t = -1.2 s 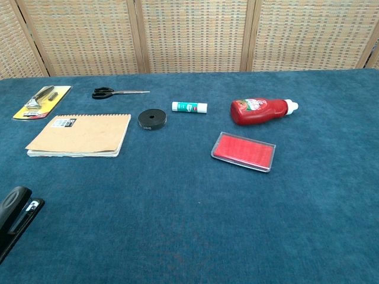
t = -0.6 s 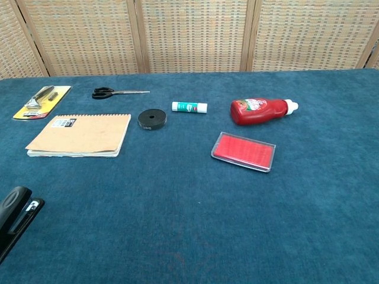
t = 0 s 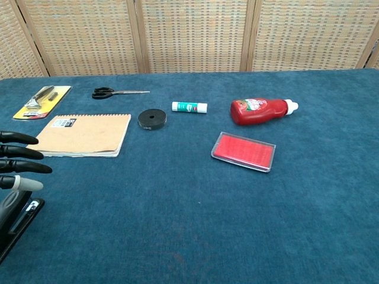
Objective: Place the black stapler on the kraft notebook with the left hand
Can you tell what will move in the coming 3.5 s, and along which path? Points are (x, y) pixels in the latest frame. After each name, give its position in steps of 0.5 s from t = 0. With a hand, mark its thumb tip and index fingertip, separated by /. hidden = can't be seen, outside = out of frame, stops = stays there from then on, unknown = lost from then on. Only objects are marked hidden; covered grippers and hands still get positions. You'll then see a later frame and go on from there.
black stapler: (13, 222) (13, 222) (12, 221) (25, 183) (52, 129) (81, 118) (83, 121) (83, 121)
left five-fingered robot hand: (0, 204)/(43, 186) (0, 237)/(38, 237) (0, 247)/(22, 249) (17, 206)/(32, 202) (48, 150)/(63, 142) (78, 135)/(99, 123) (72, 127)/(124, 98) (60, 105)/(104, 48)

